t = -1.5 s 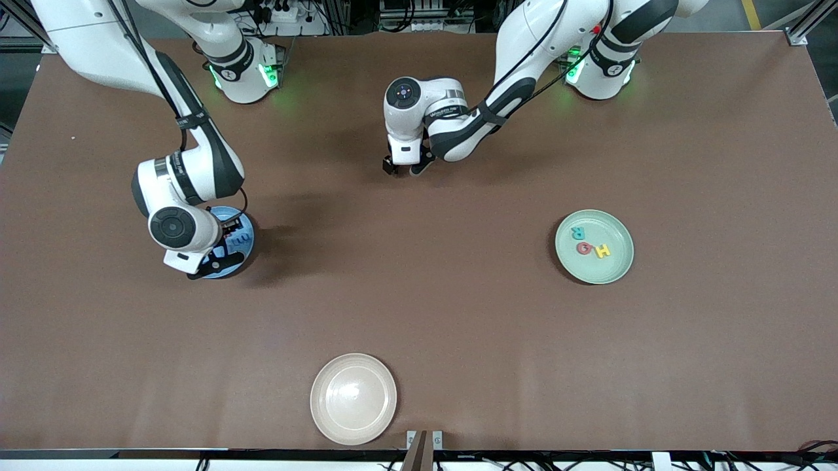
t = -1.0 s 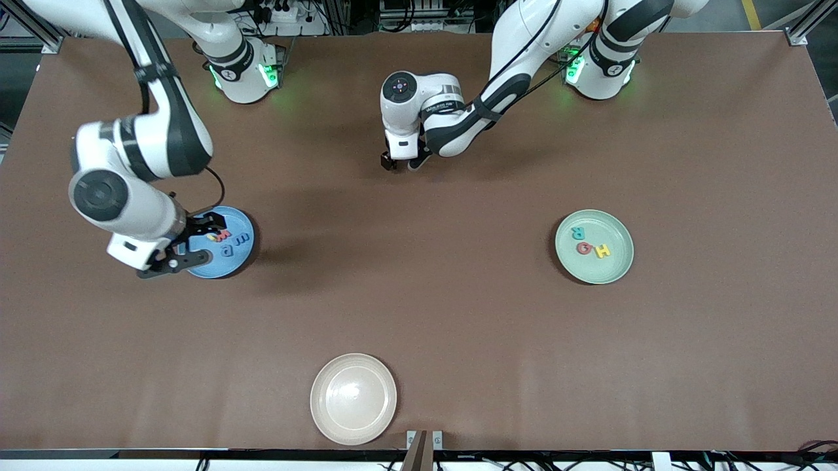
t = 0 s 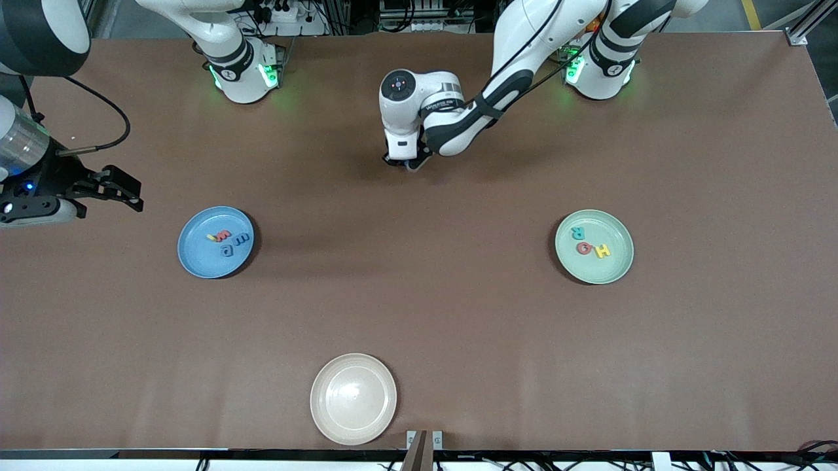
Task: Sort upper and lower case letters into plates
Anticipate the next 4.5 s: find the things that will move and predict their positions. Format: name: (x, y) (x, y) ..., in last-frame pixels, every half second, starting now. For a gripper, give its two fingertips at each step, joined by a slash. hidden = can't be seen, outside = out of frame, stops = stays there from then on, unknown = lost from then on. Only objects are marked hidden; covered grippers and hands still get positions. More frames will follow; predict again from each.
robot's left gripper: (401, 163)/(408, 155) (445, 200)/(454, 191) (515, 232)/(524, 223) (593, 245)/(604, 237) (609, 236)/(620, 229) (594, 242)/(619, 227) (588, 265)/(623, 249) (614, 274)/(655, 262) (638, 263)/(686, 253) (679, 232)/(731, 223)
robot's right gripper: (88, 214)/(140, 208) (73, 211)/(127, 205) (60, 198)/(115, 192) (55, 192)/(110, 188) (54, 191)/(109, 187) (55, 192)/(109, 188) (55, 192)/(110, 188) (52, 191)/(106, 190) (41, 190)/(96, 190) (37, 188)/(93, 189)

